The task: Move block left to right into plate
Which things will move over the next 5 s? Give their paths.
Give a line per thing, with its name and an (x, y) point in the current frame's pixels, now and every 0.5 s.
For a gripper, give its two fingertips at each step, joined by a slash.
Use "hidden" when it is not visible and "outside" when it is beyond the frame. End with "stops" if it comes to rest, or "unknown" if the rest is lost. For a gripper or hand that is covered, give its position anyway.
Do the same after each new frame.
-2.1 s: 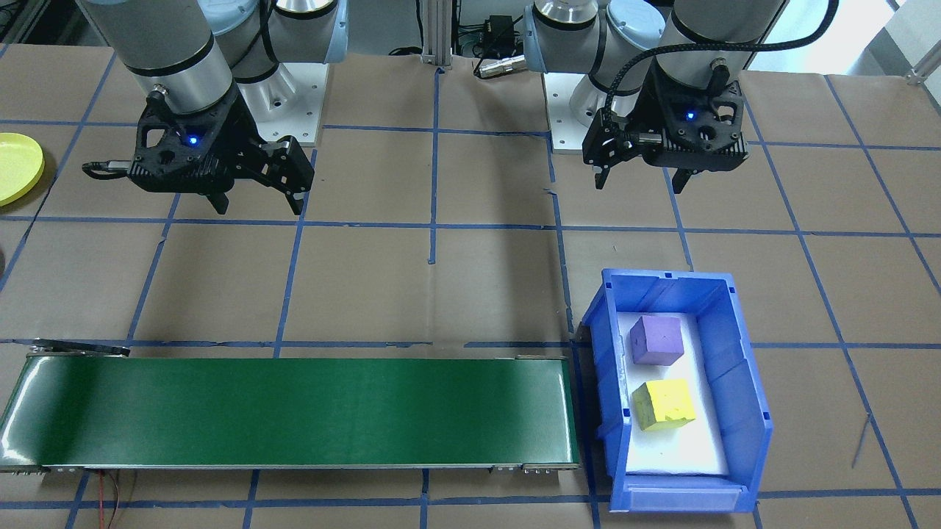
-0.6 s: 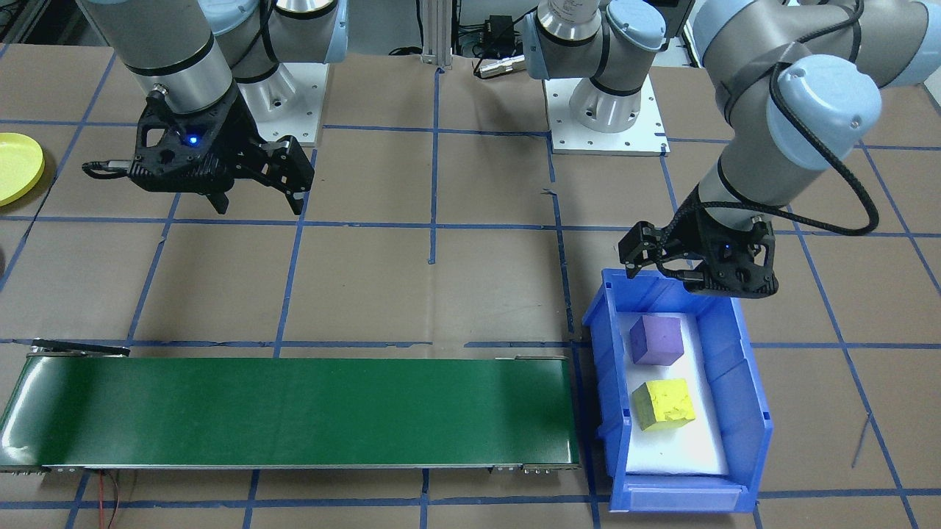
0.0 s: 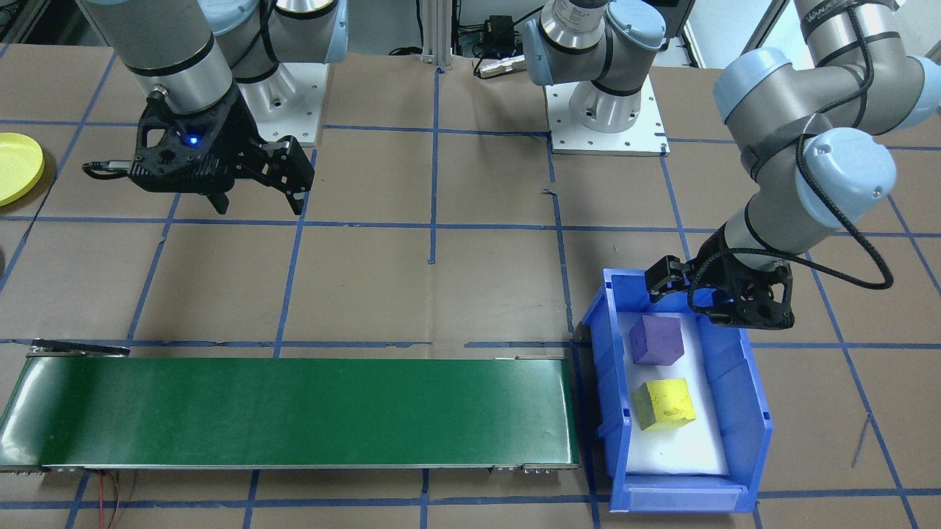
purple block: (656, 339) (656, 339) (656, 339) (656, 337) (641, 337) (604, 341) (565, 369) (535, 382) (510, 385) (486, 387) (461, 388)
robot's left gripper: (713, 301)/(654, 298) (698, 326)/(643, 323) (671, 337)/(647, 336) (664, 343)/(649, 342) (674, 326)/(656, 325) (625, 327)/(606, 327) (576, 361)/(553, 362) (555, 380)/(511, 382) (548, 385)/(497, 386) (584, 370)/(526, 374) (657, 360)/(597, 366)

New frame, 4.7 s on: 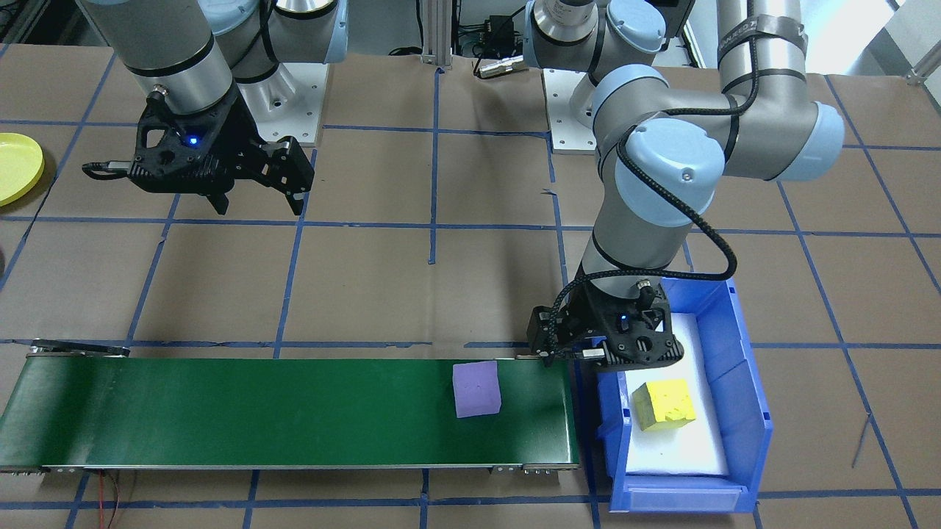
purple block: (476, 388) (452, 388) (428, 389) (404, 389) (380, 389) (357, 389) (333, 389) (310, 389) (287, 389) (264, 389) (241, 389)
yellow block: (663, 404) (663, 404) (663, 404) (663, 404) (663, 404) (655, 392) (641, 371) (627, 350) (584, 363) (534, 382) (516, 388)
robot's left gripper: (607, 357)/(548, 363) (686, 370)/(627, 376) (704, 394)/(650, 401) (703, 401)/(652, 410) (681, 407)/(653, 412) (681, 404)/(664, 407) (701, 360)/(682, 363) (658, 342)/(637, 344) (587, 365)/(566, 365) (548, 378)/(527, 379) (551, 395)/(495, 396)
robot's right gripper: (298, 209)/(228, 209) (298, 209)/(228, 209) (297, 208)/(228, 208) (295, 206)/(228, 204) (298, 215)/(231, 213) (298, 216)/(231, 214) (298, 217)/(231, 215) (256, 260)/(191, 253) (186, 343)/(126, 337) (158, 362)/(99, 362) (159, 363)/(100, 363)

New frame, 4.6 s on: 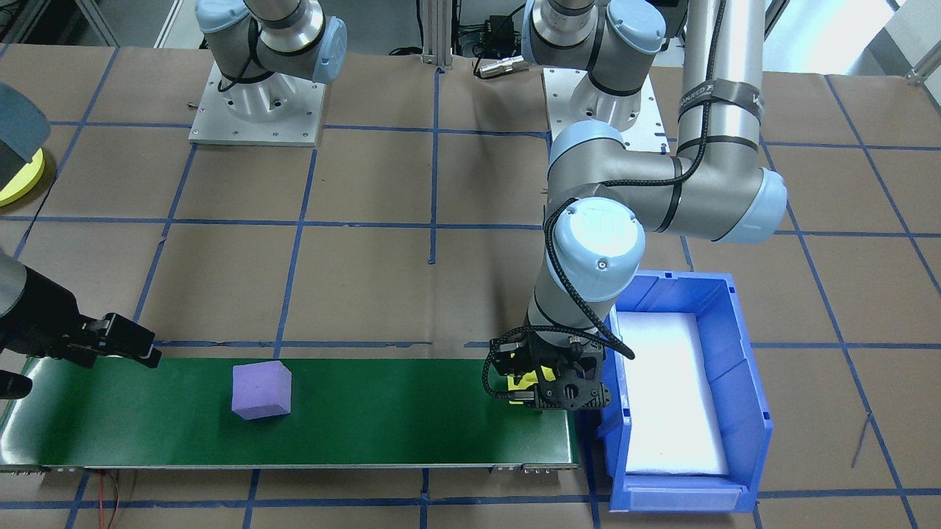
purple block: (262, 389) (238, 389) (215, 389) (191, 390) (168, 390) (146, 391) hidden hidden hidden hidden hidden
yellow block: (529, 384) (514, 389) (500, 394) (483, 398) (461, 398) (439, 398) (416, 398) (394, 398) (371, 398) (349, 398) (326, 398)
robot's left gripper: (546, 380)/(524, 380) (552, 398)/(494, 399) (562, 385)/(497, 386) (626, 292)/(557, 297) (673, 169)/(602, 171) (695, 163)/(622, 167) (695, 182)/(623, 183) (686, 183)/(615, 184) (679, 179)/(609, 179) stops
robot's right gripper: (158, 362)/(99, 362) (159, 363)/(100, 363) (161, 365)/(102, 365) (160, 369)/(101, 371) (169, 385)/(109, 393) (180, 384)/(134, 391) (151, 389)/(140, 391) (31, 371)/(19, 373) outside outside outside

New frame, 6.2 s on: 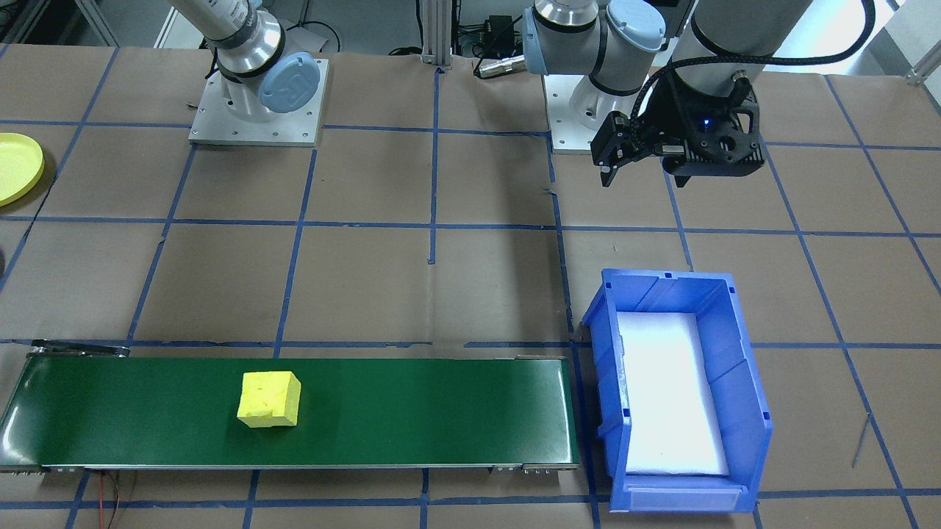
yellow block: (269, 398) (245, 399) (221, 399) (186, 390) (114, 351) (43, 313) (6, 292) hidden hidden (0, 163) (0, 163)
robot's right gripper: outside (122, 352)/(60, 360) (230, 380)/(176, 375) (220, 404)/(166, 399) (186, 404)/(169, 401) (75, 370)/(60, 365) outside outside (0, 163)/outside outside outside

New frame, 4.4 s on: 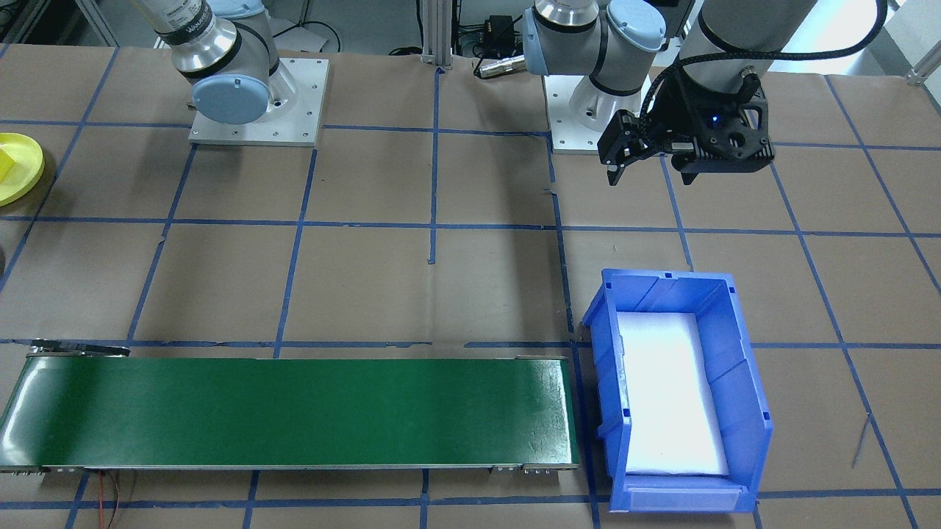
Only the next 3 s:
robot's right gripper: outside outside outside outside (95, 146)/(21, 142) (218, 167)/(139, 157) (235, 188)/(158, 179)

